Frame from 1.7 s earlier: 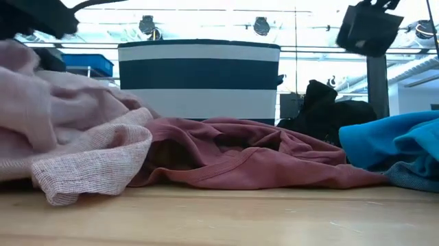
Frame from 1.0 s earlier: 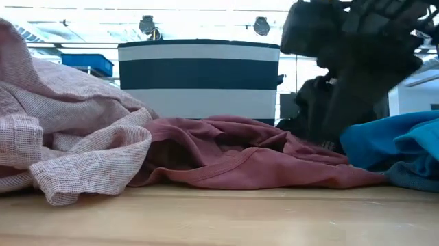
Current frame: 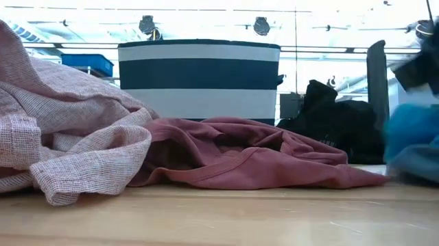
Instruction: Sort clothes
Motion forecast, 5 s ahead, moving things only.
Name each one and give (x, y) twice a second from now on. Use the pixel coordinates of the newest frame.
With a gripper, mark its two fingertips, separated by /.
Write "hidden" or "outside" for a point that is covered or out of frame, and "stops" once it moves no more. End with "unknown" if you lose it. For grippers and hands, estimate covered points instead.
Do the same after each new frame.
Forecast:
bright blue garment: (425, 131) (434, 79) (348, 51) (348, 88) (347, 125) (346, 133) stops
gray-blue garment: (422, 163) (424, 161) (412, 160) (412, 160) (412, 160) (412, 160) (412, 160) (412, 160) (415, 156) (401, 128) (314, 68)
robot's left gripper: outside outside outside outside outside outside (181, 5)/outside (185, 6)/outside stops
robot's right gripper: outside outside outside (335, 115)/(335, 115) (324, 79)/(326, 83) (409, 56)/(399, 68) outside outside outside outside outside

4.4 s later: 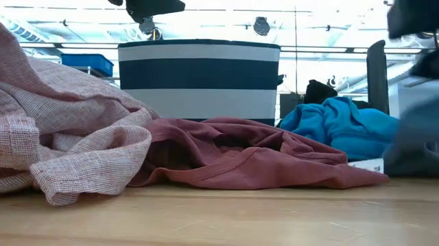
bright blue garment: (346, 133) (346, 133) (346, 133) (346, 133) (346, 133) (346, 133) (346, 133) (346, 133) (346, 133) (349, 138) (336, 126)
gray-blue garment: (418, 140) (331, 80) (244, 20) (224, 20) hidden hidden hidden hidden hidden hidden hidden
robot's left gripper: (185, 7)/outside (185, 8)/outside (184, 11)/outside (183, 14)/outside (186, 8)/outside (187, 9)/(189, 2) (189, 13)/(192, 8) (192, 17)/(194, 13) (191, 20)/(194, 15) stops
robot's right gripper: outside outside outside (219, 2)/(219, 2) (215, 54)/(215, 54) (216, 58)/(220, 63) (240, 12)/(242, 24) outside/(282, 7) (343, 91)/(338, 100) (349, 133)/(346, 131) (336, 132)/(336, 132)

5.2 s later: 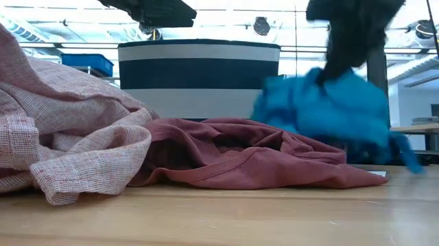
bright blue garment: (326, 115) (278, 31) (244, 7) (210, 13) hidden hidden hidden hidden hidden hidden hidden
robot's left gripper: (192, 22)/(195, 15) (192, 22)/(195, 15) (194, 19)/(195, 12) (199, 9)/outside (198, 14)/(192, 0) (197, 18)/(191, 5) stops
robot's right gripper: (318, 90)/(318, 91) outside outside outside (191, 35)/(191, 35) (191, 75)/(191, 75) (192, 52)/(196, 58) outside outside/(279, 16) (314, 107)/(301, 125) (324, 163)/(305, 170)

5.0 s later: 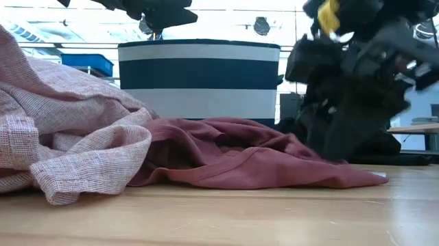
maroon garment: (244, 156) (250, 158) (274, 130) (258, 63) (253, 42) (248, 22) hidden hidden hidden hidden hidden
robot's left gripper: (197, 18)/(191, 5) (197, 20)/(192, 7) (197, 21)/(192, 8) (197, 21)/(192, 8) (197, 21)/(192, 8) (197, 21)/(192, 8) (196, 24)/(191, 12) (193, 34)/(188, 24) stops
robot's right gripper: (324, 163)/(305, 170) (317, 175)/(316, 176) (283, 64)/(283, 64) outside outside outside (240, 40)/(240, 40) (238, 80)/(238, 80) (250, 89)/(250, 89) (241, 72)/(242, 70) (238, 38)/(240, 39)

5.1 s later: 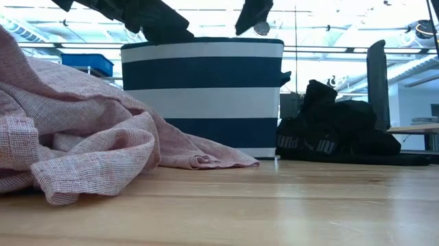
light pink woven garment: (65, 122) (65, 122) (65, 122) (65, 122) (74, 130) (74, 131) (75, 131) (82, 106) (93, 89) (101, 76) (128, 75)
robot's left gripper: (193, 37)/(188, 27) (189, 44)/(184, 33) (131, 68)/(114, 45) (93, 48)/(70, 19) (12, 92)/outside outside outside outside outside outside outside
robot's right gripper: (237, 29)/(237, 33) (250, 63)/(241, 72) (236, 133)/(231, 131) (230, 168)/(226, 162) (228, 174)/(228, 174) (228, 173)/(228, 173) (228, 173)/(228, 173) (245, 97)/(245, 97) outside outside outside

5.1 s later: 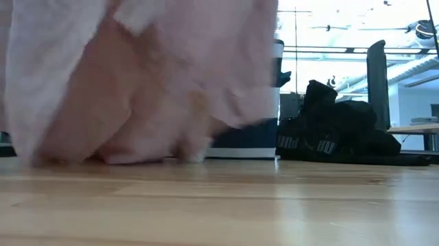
light pink woven garment: (134, 75) (199, 96) (199, 113) (185, 141) (182, 147) (182, 147) (185, 150) (185, 150) (182, 149) (182, 150) (175, 140)
robot's left gripper: outside outside outside (84, 2)/(84, 2) (50, 63)/(47, 63) (45, 33)/(30, 25) outside (11, 106)/(20, 96) (66, 144)/(75, 140) (75, 170)/(76, 171) (92, 77)/(92, 77)
robot's right gripper: outside outside outside (254, 17)/(254, 17) (256, 94)/(256, 94) (254, 66)/(257, 72) (263, 30)/(265, 46) (283, 4)/(280, 27) (280, 6)/(279, 27) stops

